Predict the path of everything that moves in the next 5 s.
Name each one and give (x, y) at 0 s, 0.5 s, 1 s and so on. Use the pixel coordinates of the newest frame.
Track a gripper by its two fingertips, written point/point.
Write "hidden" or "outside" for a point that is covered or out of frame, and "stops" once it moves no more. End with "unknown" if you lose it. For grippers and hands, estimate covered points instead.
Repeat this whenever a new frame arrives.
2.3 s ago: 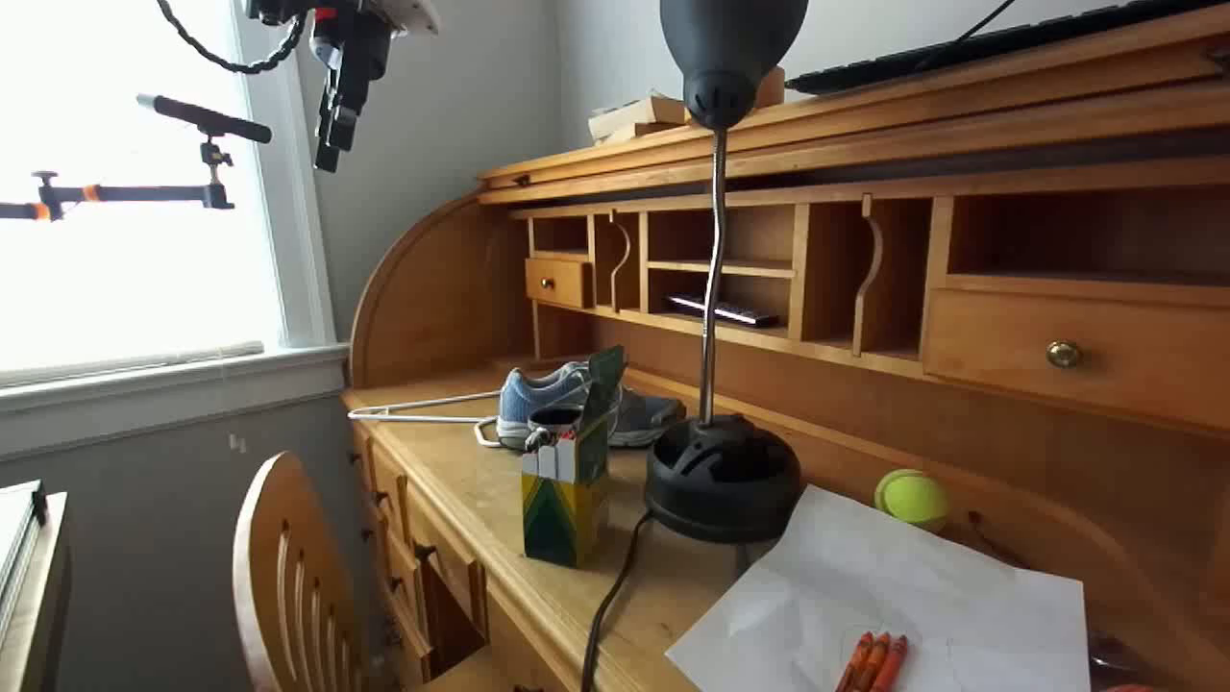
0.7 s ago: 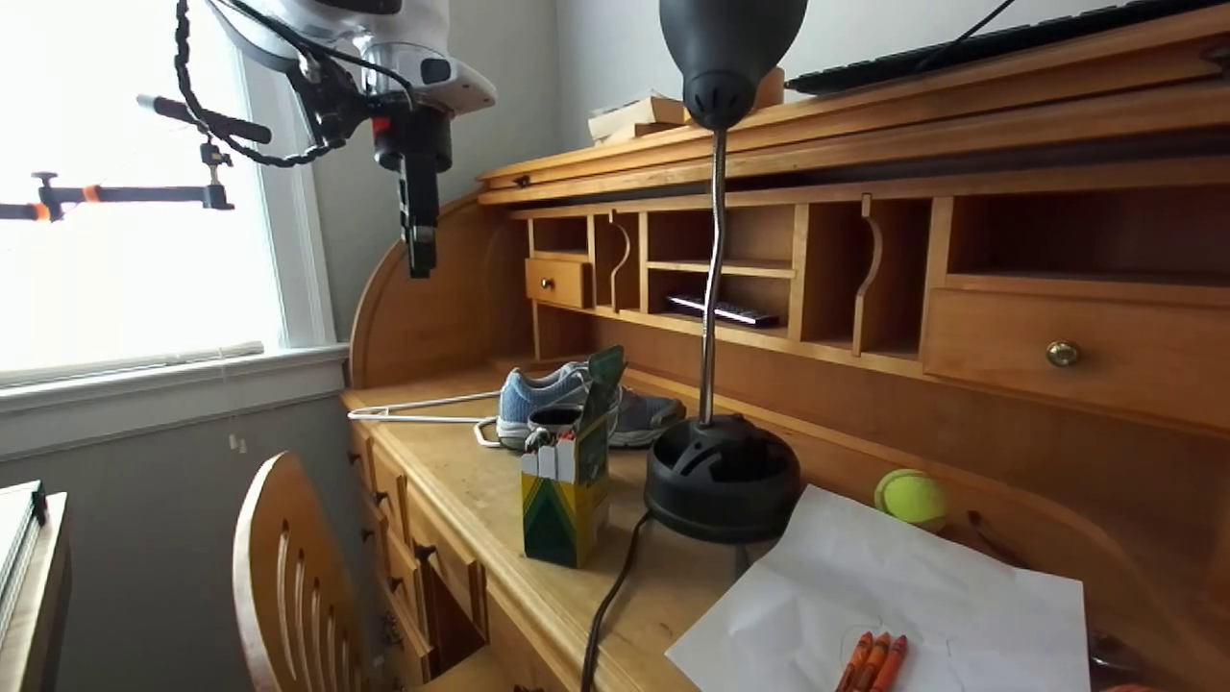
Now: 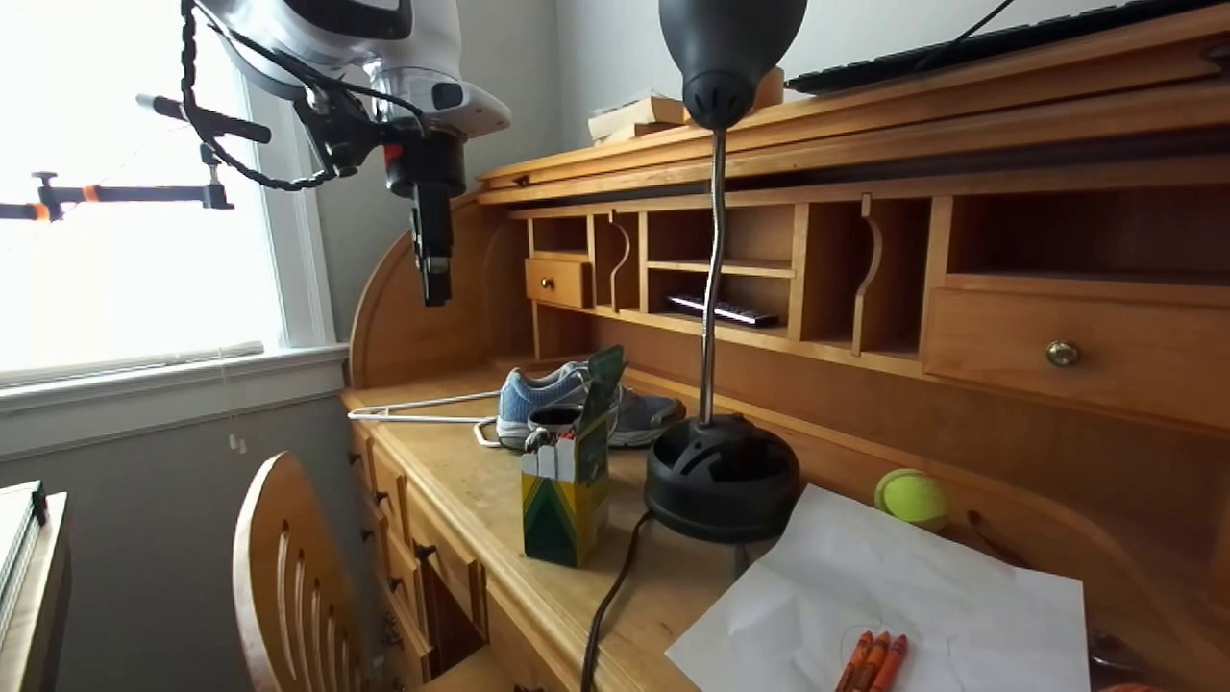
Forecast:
gripper: (443, 299)/(437, 307) (495, 309)/(482, 313) (531, 356)/(511, 352) (555, 407)/(538, 401) (570, 416)/(566, 415) (578, 426)/(567, 424) (586, 430)/(572, 429) (588, 426)/(570, 427) (565, 427)/(549, 429) (567, 435)/(549, 437) (573, 446)/(557, 447)

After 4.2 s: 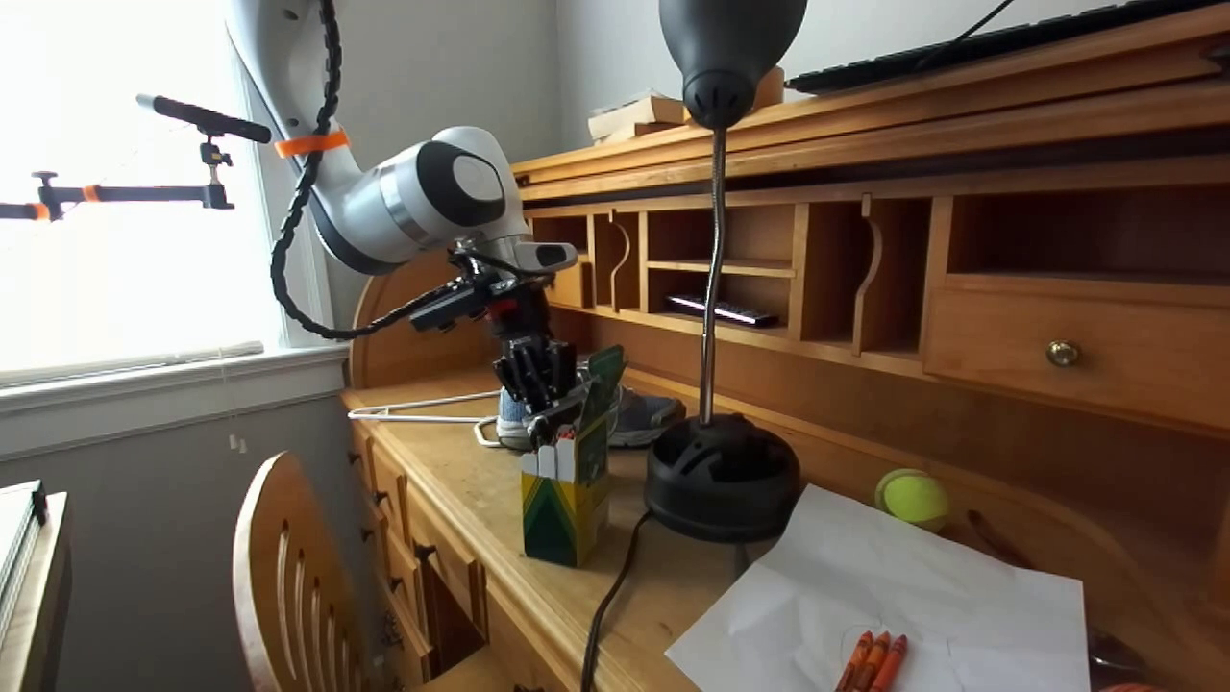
gripper: (564, 429)/(548, 431) (569, 440)/(552, 441) (574, 447)/(558, 449) (579, 435)/(563, 437) (580, 434)/(565, 436) (584, 436)/(567, 438) (589, 438)/(578, 440) (589, 442)/(584, 443) (587, 439)/(587, 439) (598, 437)/(580, 442) (602, 435)/(582, 441)

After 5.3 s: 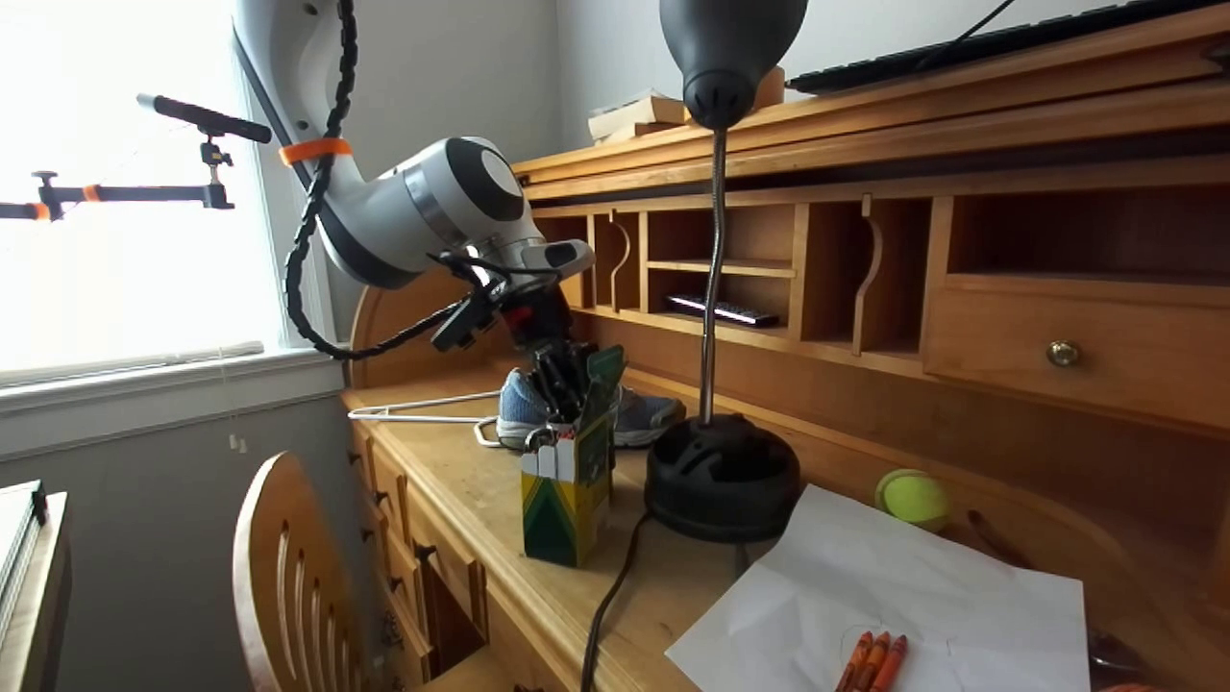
white marker: hidden hidden hidden hidden hidden (574, 390) (565, 349) (537, 358) (518, 369) (527, 379) (544, 387)
gripper: (602, 437)/(585, 442) (596, 442)/(590, 444) (595, 442)/(591, 444) (590, 439)/(586, 440) (586, 416)/(583, 417) (586, 376)/(584, 377) (568, 328)/(566, 329) (529, 321)/(528, 323) (524, 344)/(524, 346) (529, 352)/(530, 353) (547, 365)/(548, 366)

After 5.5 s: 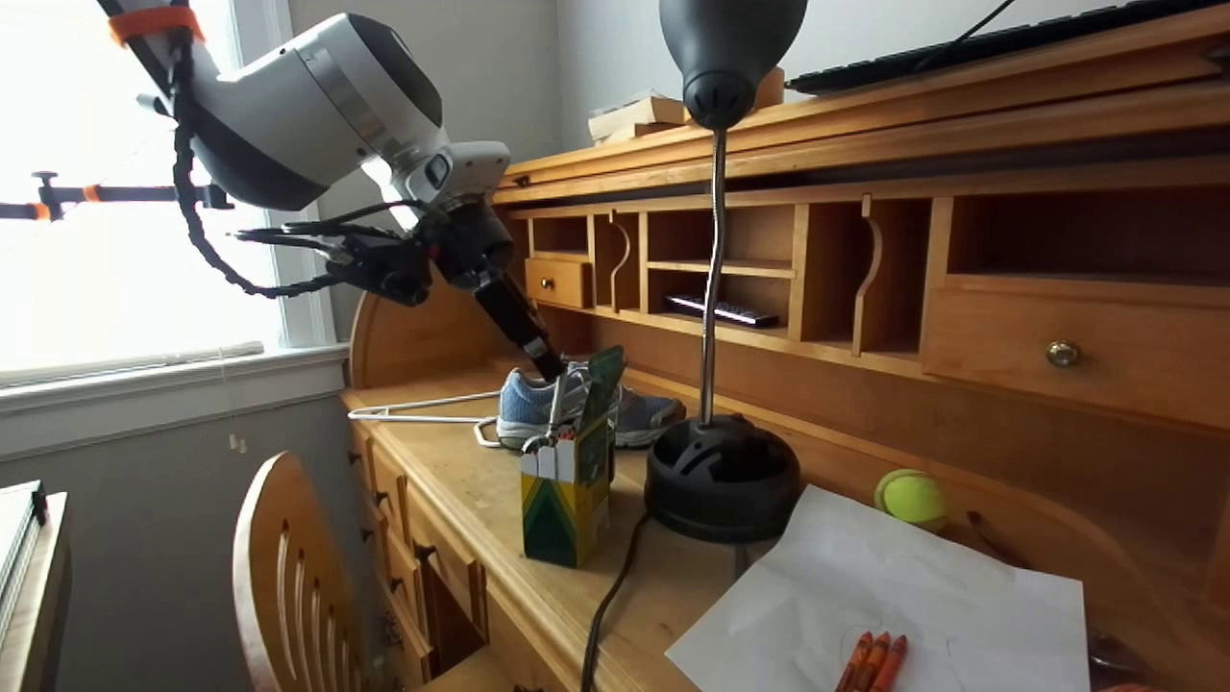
white marker: (557, 404) (559, 408) (561, 413) (563, 417) (561, 434) (561, 439) stops
gripper: (560, 375)/(561, 375) (566, 377)/(567, 377) (564, 388)/(565, 388) (568, 392)/(569, 392) (562, 410)/(564, 410) (567, 413)/(568, 413) (568, 413)/(570, 413) (566, 414)/(568, 413) (548, 426)/(559, 423) (546, 406)/(564, 404) (557, 389)/(567, 387)

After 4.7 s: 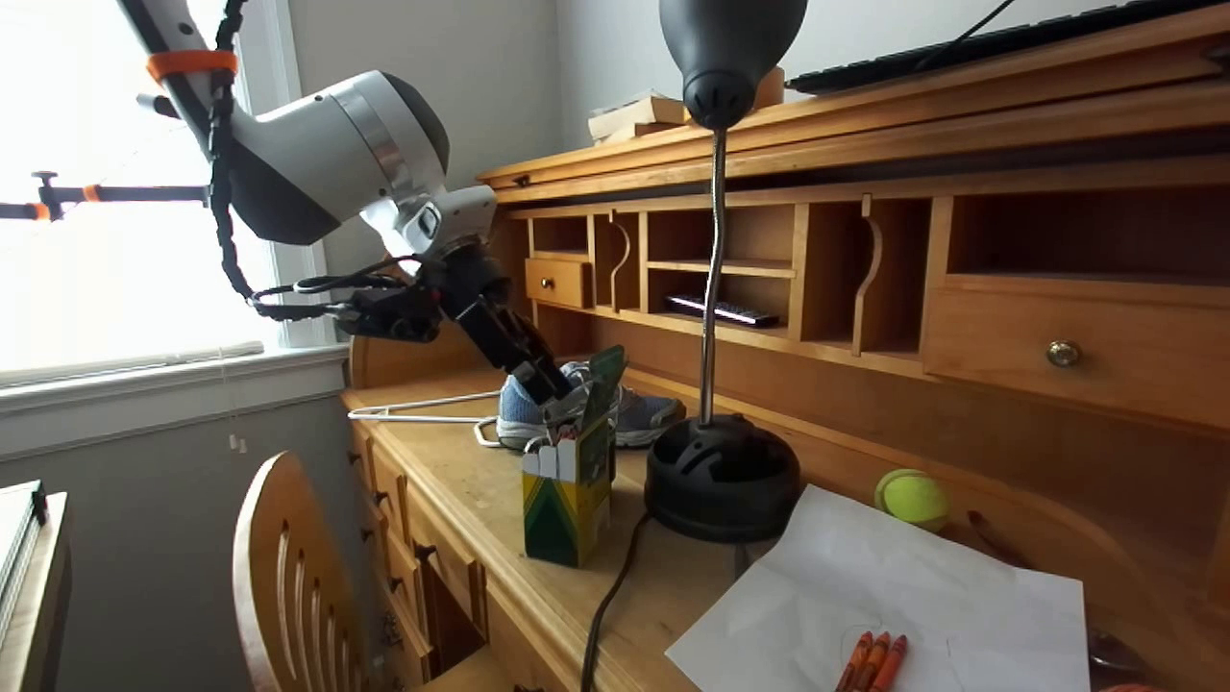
gripper: (551, 396)/(568, 393) (552, 394)/(557, 393) (539, 397)/(540, 397) (527, 391)/(528, 391) (527, 395)/(528, 395) (527, 400)/(527, 400) (532, 402)/(532, 402) (545, 403)/(546, 403) (547, 413)/(547, 413) (556, 417)/(556, 417) (560, 423)/(561, 423)

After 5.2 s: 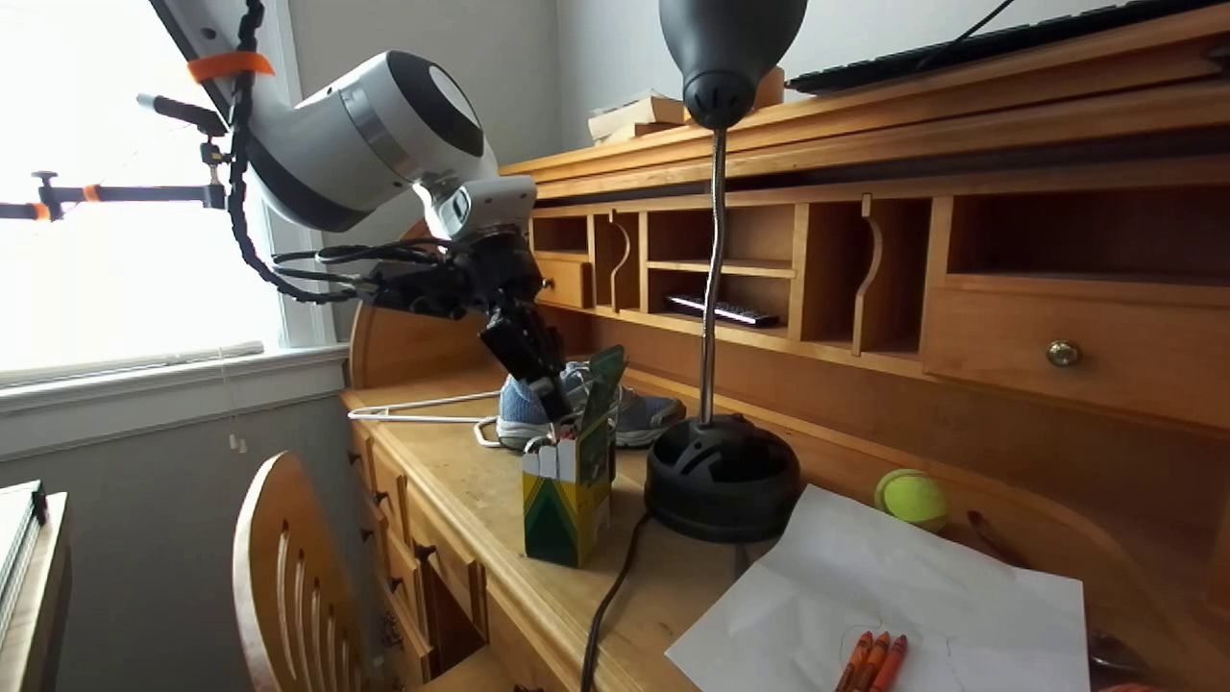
white marker: (559, 450) (557, 444) (557, 444) (557, 444) (557, 444) (557, 444) (557, 447) (557, 454) (559, 469) stops
gripper: (564, 416)/(564, 416) (568, 395)/(569, 395) (555, 389)/(555, 389) (546, 387)/(547, 387) (548, 390)/(548, 390) (547, 395)/(548, 395) (546, 405)/(547, 405) (550, 419)/(551, 419) (562, 430)/(562, 430) (564, 422)/(564, 422) (562, 417)/(563, 417)

